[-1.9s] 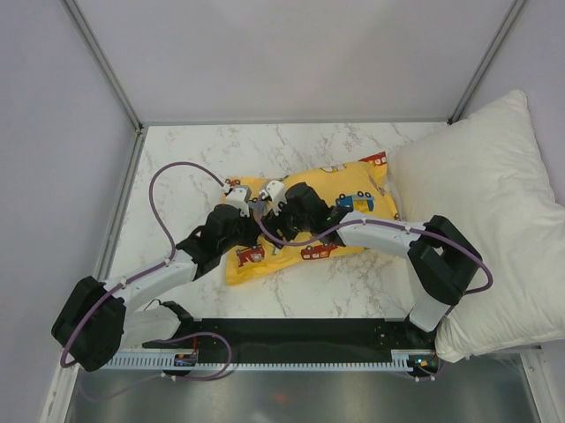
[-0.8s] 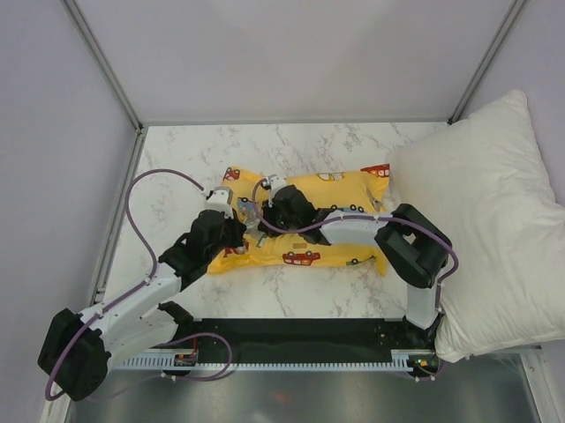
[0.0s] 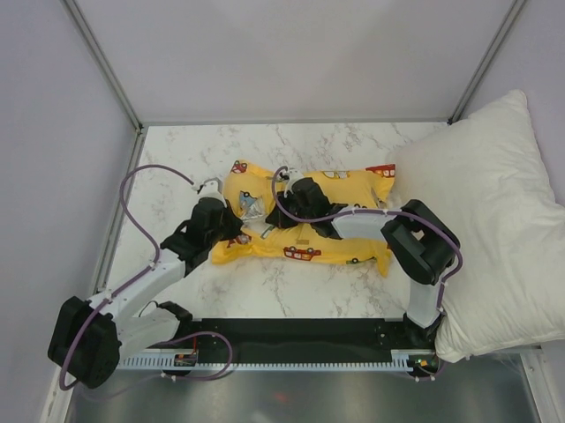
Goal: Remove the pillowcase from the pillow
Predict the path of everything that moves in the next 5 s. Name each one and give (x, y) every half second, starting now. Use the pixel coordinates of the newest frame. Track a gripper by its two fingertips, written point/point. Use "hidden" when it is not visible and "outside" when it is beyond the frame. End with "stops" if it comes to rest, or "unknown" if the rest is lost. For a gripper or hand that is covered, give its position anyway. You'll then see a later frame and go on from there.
pillow in yellow vehicle-print pillowcase: (305, 215) (322, 213) (332, 212) (332, 212) (331, 213) (328, 213) (322, 213) (318, 206) (318, 203) (330, 192) (344, 187)
robot's left gripper: (239, 221)/(239, 221) (259, 213)/(259, 213) (279, 218)/(279, 218) (279, 217)/(279, 217) (278, 218)/(278, 218) (276, 218)/(276, 218) (269, 219)/(269, 219) (263, 220)/(263, 220) (261, 222)/(261, 222) (259, 226)/(259, 226) (249, 245)/(249, 245)
robot's right gripper: (273, 220)/(273, 220) (293, 212)/(293, 212) (303, 215)/(303, 215) (282, 211)/(300, 204) (279, 224)/(296, 214) (281, 220)/(295, 212) (280, 221)/(280, 221) (280, 218)/(280, 218) (282, 218)/(282, 218) (294, 211)/(294, 211) (331, 176)/(331, 176)

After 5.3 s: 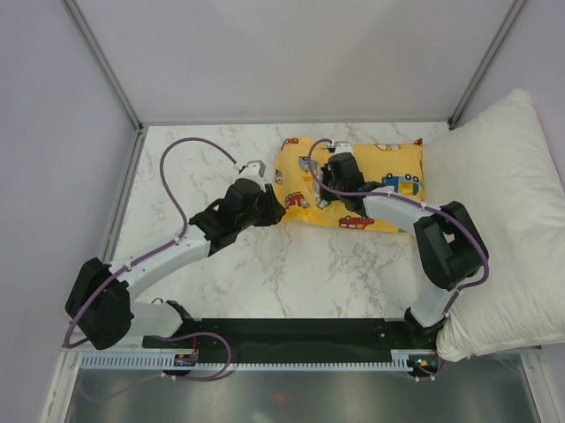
pillow in yellow vehicle-print pillowcase: (351, 185) (348, 189) (348, 190) (348, 191) (348, 191) (347, 191) (345, 194) (345, 197) (345, 201) (346, 198) (348, 195)
robot's left gripper: (277, 211)/(284, 210) (298, 215)/(313, 214) (298, 215)/(316, 214) (297, 216)/(314, 213) (300, 214)/(306, 213) (299, 216)/(301, 216) (264, 217)/(264, 217) (295, 202)/(302, 201) (300, 209)/(315, 207) (305, 214)/(305, 214) (297, 217)/(297, 217)
robot's right gripper: (324, 189)/(324, 189) (318, 198)/(318, 198) (318, 202)/(318, 202) (318, 203)/(318, 203) (318, 205)/(318, 205) (317, 207)/(317, 207) (321, 203)/(321, 203) (316, 208)/(316, 208) stops

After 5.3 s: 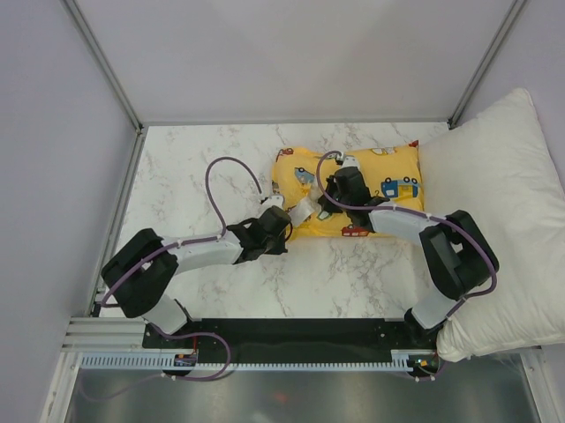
pillow in yellow vehicle-print pillowcase: (349, 193) (349, 194) (347, 195) (347, 198) (347, 201) (347, 205) (344, 205) (340, 206) (338, 204) (349, 190) (344, 199)
robot's left gripper: (284, 243)/(284, 243) (296, 226)/(305, 226) (292, 217)/(322, 213) (278, 231)/(308, 226) (282, 221)/(311, 213) (294, 227)/(306, 224) (296, 224)/(296, 224) (292, 225)/(292, 225) (283, 227)/(283, 227) (261, 241)/(261, 241) (289, 226)/(307, 221)
robot's right gripper: (324, 201)/(324, 201) (324, 203)/(324, 203) (320, 204)/(320, 204) (319, 206)/(319, 206) (320, 215)/(320, 215) (320, 219)/(320, 219) (314, 218)/(314, 218) (311, 218)/(311, 218) (308, 218)/(308, 218) (328, 197)/(328, 197) (319, 211)/(319, 211)

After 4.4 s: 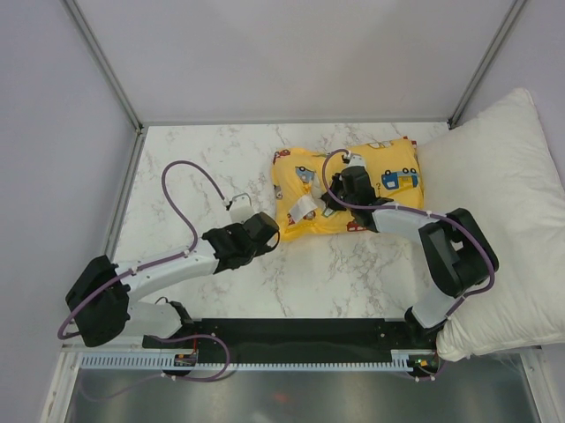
pillow in yellow vehicle-print pillowcase: (350, 189) (344, 199) (342, 201) (340, 202) (334, 215) (329, 223) (328, 224) (327, 224) (330, 224) stops
robot's left gripper: (260, 242)/(260, 242) (287, 224)/(305, 219) (294, 231)/(304, 227) (278, 223)/(290, 219) (258, 214)/(280, 209) (252, 211)/(276, 207) (251, 230)/(276, 227) (253, 236)/(278, 233) (253, 240)/(281, 238) (274, 236)/(275, 236) (267, 235)/(268, 234)
robot's right gripper: (328, 197)/(328, 197) (319, 209)/(319, 209) (320, 217)/(320, 217) (301, 217)/(301, 217) (293, 216)/(293, 216) (283, 228)/(283, 228) (284, 229)/(284, 229) (284, 229)/(284, 229) (289, 229)/(289, 229) stops

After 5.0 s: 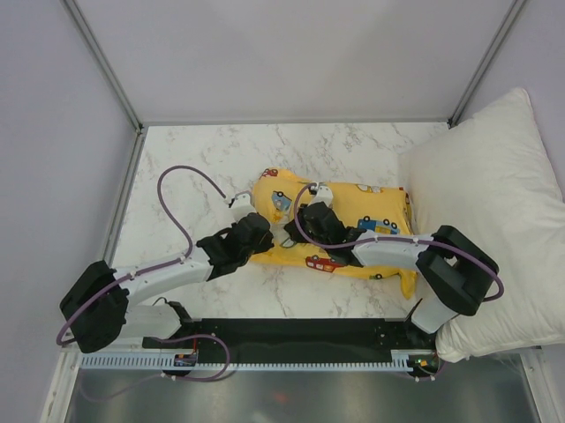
pillow in yellow vehicle-print pillowcase: (330, 228) (328, 229) (331, 229) (336, 229) (334, 229) (329, 226) (330, 224) (337, 226) (342, 228) (346, 230) (351, 230)
robot's left gripper: (267, 234)/(268, 234) (263, 233)/(264, 233) (273, 230)/(275, 230) (275, 227)/(276, 227) (272, 231)/(273, 230) (267, 231)/(268, 230) (259, 228)/(260, 228) (251, 228)/(251, 228) (274, 219)/(284, 218) (277, 218)/(289, 217) (282, 217)/(291, 216)
robot's right gripper: (290, 226)/(290, 226) (290, 226)/(290, 226) (296, 225)/(304, 223) (281, 225)/(298, 209) (279, 230)/(293, 213) (271, 229)/(282, 215) (275, 221)/(275, 221) (291, 205)/(291, 205) (288, 213)/(288, 213) (289, 215)/(289, 215) (296, 216)/(296, 216)

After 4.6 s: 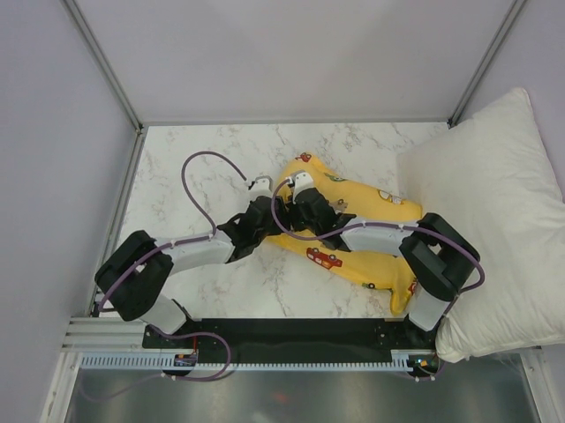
robot's left gripper: (277, 218)/(290, 217) (283, 218)/(292, 216) (284, 216)/(299, 214) (289, 220)/(289, 220) (275, 227)/(275, 227) (247, 225)/(247, 225) (275, 216)/(275, 216) (284, 214)/(296, 213) (284, 217)/(297, 216) (290, 219)/(290, 219) (286, 221)/(286, 221)
robot's right gripper: (291, 215)/(291, 215) (297, 216)/(297, 216) (303, 214)/(303, 214) (298, 220)/(298, 220) (292, 224)/(292, 224) (305, 215)/(305, 215) (305, 214)/(305, 214) (303, 215)/(303, 215) stops

